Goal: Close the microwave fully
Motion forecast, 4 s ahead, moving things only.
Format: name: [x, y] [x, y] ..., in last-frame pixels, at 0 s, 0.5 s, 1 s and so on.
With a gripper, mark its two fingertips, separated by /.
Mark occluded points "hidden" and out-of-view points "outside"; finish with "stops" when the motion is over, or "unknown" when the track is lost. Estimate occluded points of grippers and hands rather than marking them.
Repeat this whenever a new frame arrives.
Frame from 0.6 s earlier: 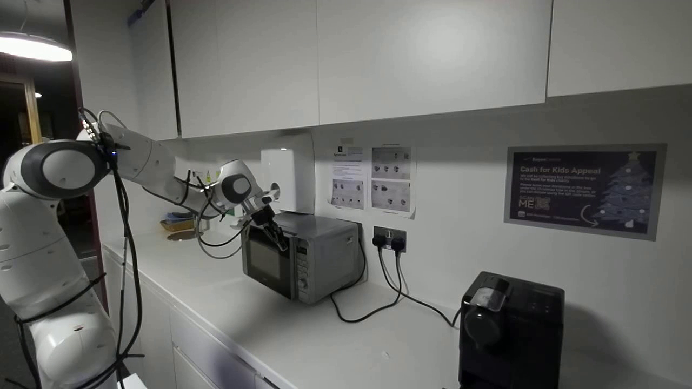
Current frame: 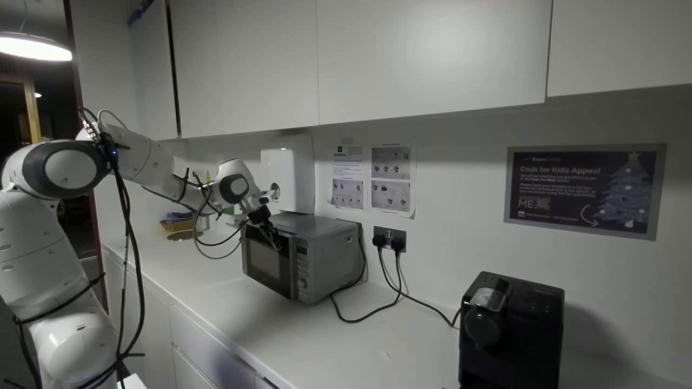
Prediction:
gripper: [279, 248]/[279, 248] [268, 249]/[268, 249] [250, 248]/[249, 248] [227, 248]/[227, 248] [212, 244]/[212, 244] [205, 244]/[204, 244] stops

